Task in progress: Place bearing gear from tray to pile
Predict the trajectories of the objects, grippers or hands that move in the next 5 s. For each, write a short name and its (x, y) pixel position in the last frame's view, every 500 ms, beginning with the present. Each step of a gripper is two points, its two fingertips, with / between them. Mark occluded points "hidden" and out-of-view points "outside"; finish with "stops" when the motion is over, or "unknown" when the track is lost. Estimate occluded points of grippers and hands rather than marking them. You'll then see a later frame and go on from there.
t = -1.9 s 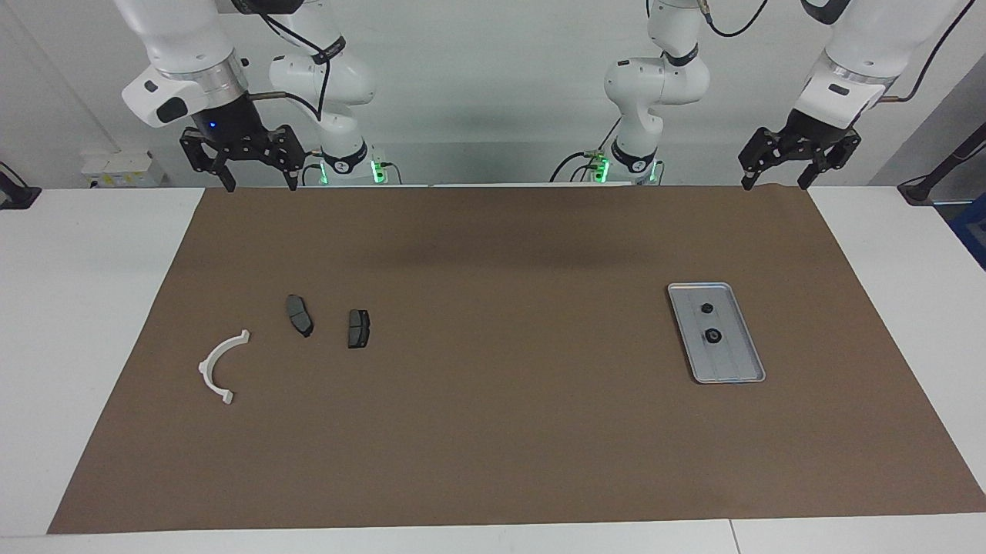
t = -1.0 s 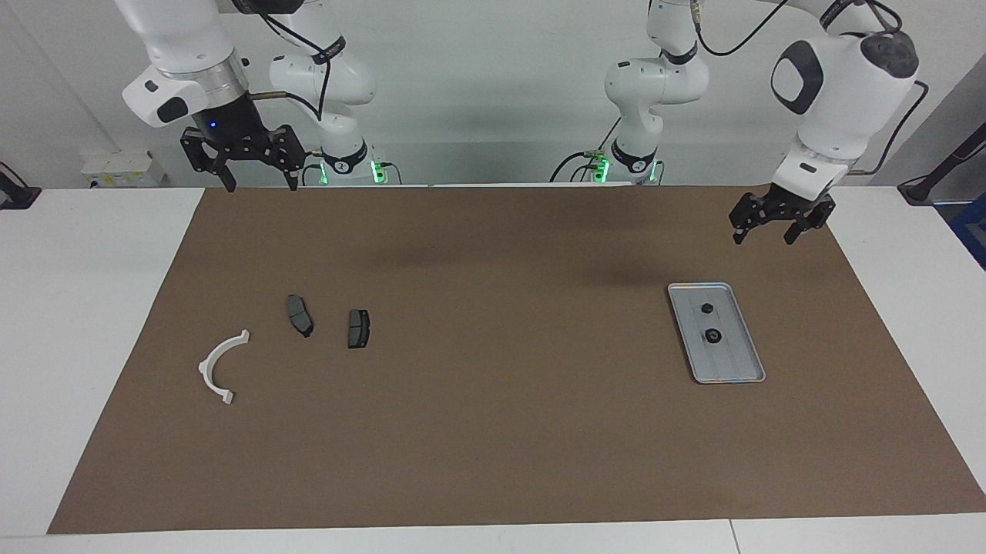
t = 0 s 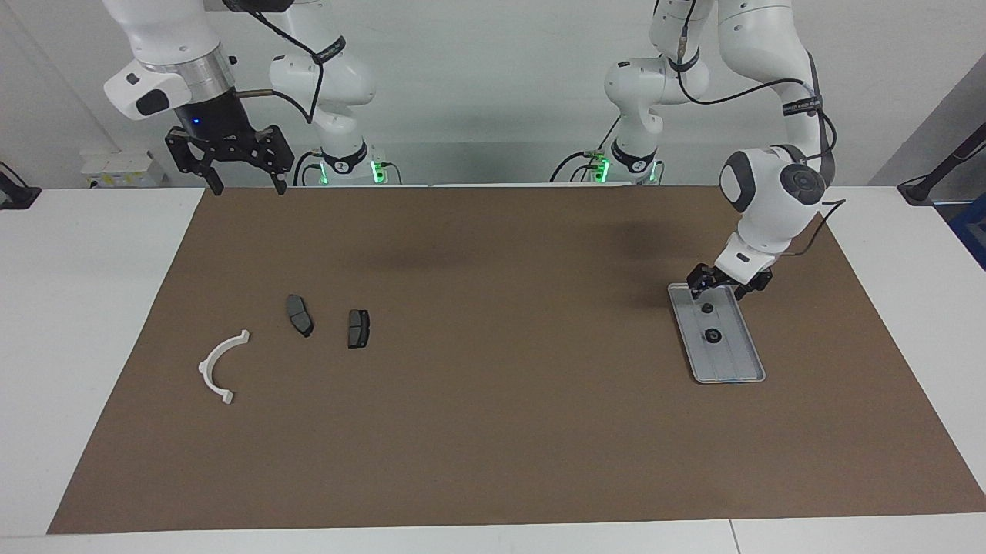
small black bearing gear: (707, 308) (707, 308) (707, 308) (689, 298) (670, 288) (599, 293) (529, 312) stops
robot's left gripper: (696, 298)/(736, 298) (689, 306)/(728, 306) (691, 308)/(719, 308) (700, 309)/(710, 309) (690, 285)/(701, 285) (548, 289)/(558, 286) (523, 318)/(532, 315) (515, 318)/(524, 315) (511, 320)/(532, 314) (550, 317)/(580, 310) (723, 294)/(758, 292)
robot's right gripper: (221, 191)/(280, 191) (220, 191)/(279, 191) (212, 190)/(270, 190) (212, 190)/(270, 190) (211, 190)/(270, 190) (212, 190)/(271, 190) (216, 188)/(274, 189) (221, 186)/(278, 187) (222, 187)/(280, 188) (243, 192)/(298, 192) (332, 223)/(380, 228)

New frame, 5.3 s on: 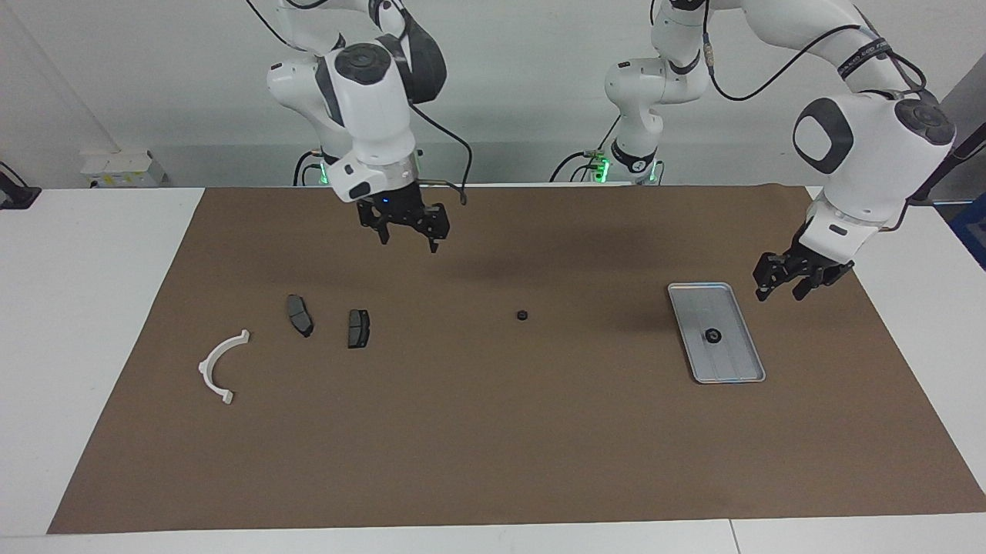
small black bearing gear: (522, 315) (522, 315) (522, 315) (522, 315) (522, 315) (523, 316) (524, 317) (505, 318) (413, 308) (328, 318) (291, 353)
larger black bearing gear: (712, 336) (712, 336) (712, 336) (712, 336) (712, 336) (713, 336) (733, 323) (735, 313) (662, 311) (568, 308) (498, 306)
robot's left gripper: (762, 299)/(797, 298) (737, 334)/(768, 333) (711, 340)/(741, 340) (701, 338)/(729, 338) (697, 335)/(726, 336) (704, 337)/(718, 337) (731, 323)/(747, 323) (738, 310)/(755, 310) (681, 317)/(697, 316) (516, 301)/(531, 299) (487, 309)/(501, 307)
robot's right gripper: (393, 244)/(438, 252) (472, 273)/(511, 288) (504, 301)/(540, 319) (507, 311)/(543, 329) (505, 309)/(540, 327) (507, 313)/(536, 327) (517, 318)/(526, 322) (510, 315)/(519, 320) (411, 304)/(423, 307) (288, 318)/(302, 317) (284, 356)/(297, 355)

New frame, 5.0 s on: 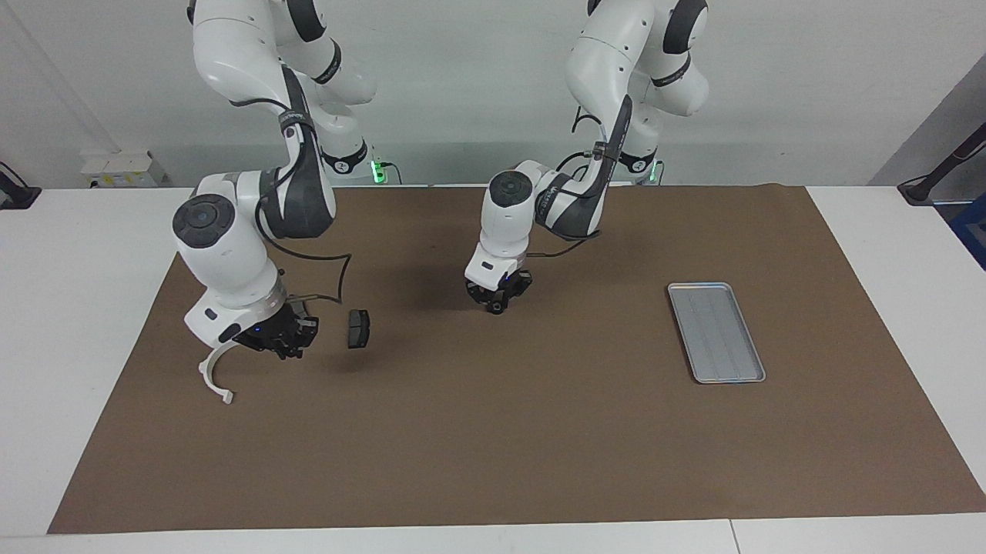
small black bearing gear: (290, 354) (289, 386) (290, 396) stops
robot's left gripper: (486, 309)/(500, 306) (483, 308)/(497, 305) (482, 310)/(504, 306) (514, 297)/(556, 287) (739, 221)/(790, 213) (784, 209)/(838, 205) (770, 214)/(823, 210) (772, 209)/(824, 206) (765, 207)/(817, 203) (758, 197)/(809, 193) (764, 194)/(815, 190)
robot's right gripper: (285, 357)/(298, 356) (277, 390)/(289, 389) (282, 398)/(294, 397) (273, 398)/(302, 395) (271, 384)/(320, 376) (359, 322)/(407, 325) (454, 289)/(495, 301) (486, 291)/(524, 303) (479, 299)/(517, 312) (476, 303)/(510, 315) (487, 308)/(500, 313)

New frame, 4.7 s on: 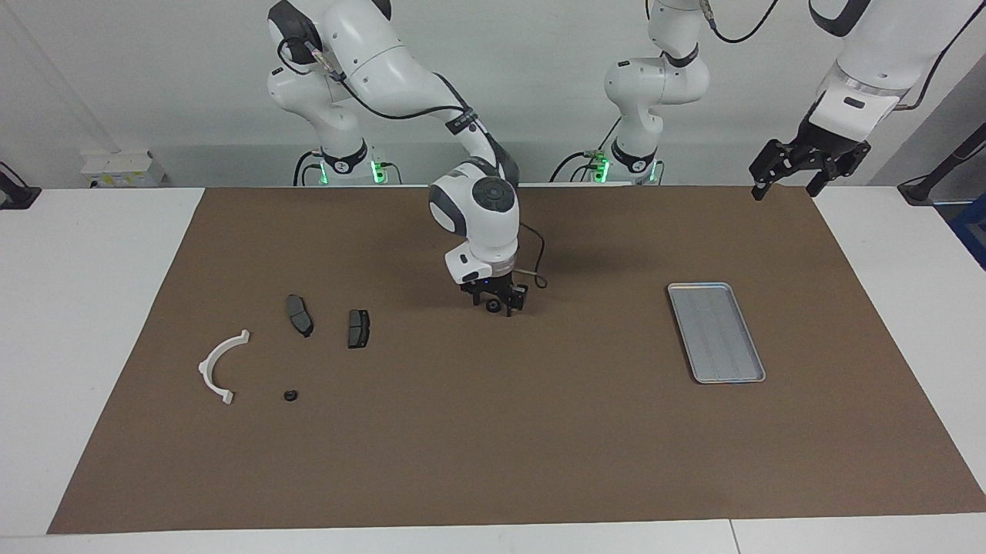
larger black bearing gear: (493, 305) (491, 305) (466, 312) (363, 352) (350, 372) (342, 386) stops
robot's right gripper: (478, 305)/(508, 315) (486, 308)/(500, 313) (457, 312)/(472, 316) (346, 359)/(364, 359) (338, 385)/(354, 384) (333, 391)/(350, 390) (328, 391)/(354, 389) (315, 390)/(361, 386) (296, 377)/(344, 375) (287, 375)/(336, 373) (264, 356)/(315, 356)

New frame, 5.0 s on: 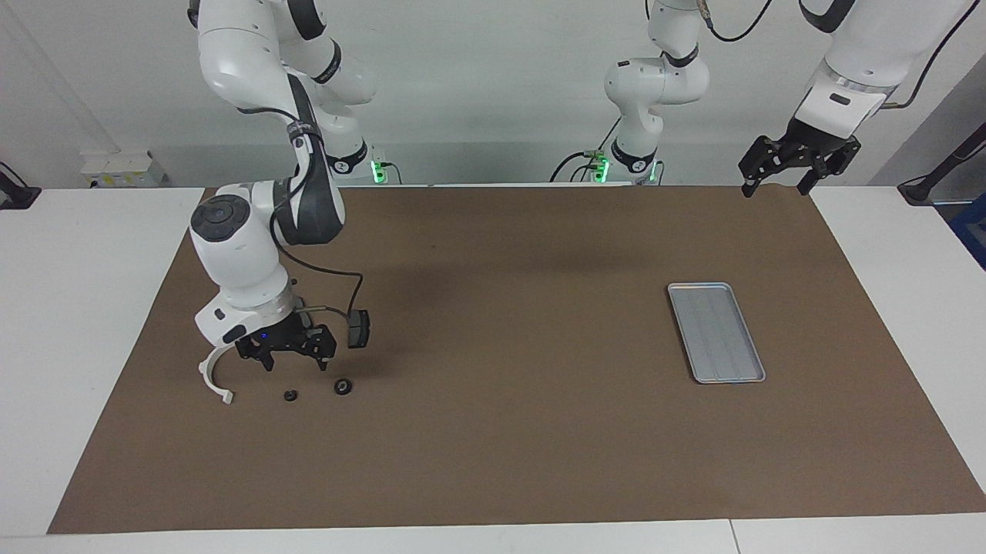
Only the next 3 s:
robot's right gripper: (264, 354)/(314, 355) (246, 270)/(299, 273) (242, 199)/(298, 202) (236, 180)/(291, 183) (223, 181)/(279, 187) (224, 181)/(280, 187) (233, 180)/(290, 185)

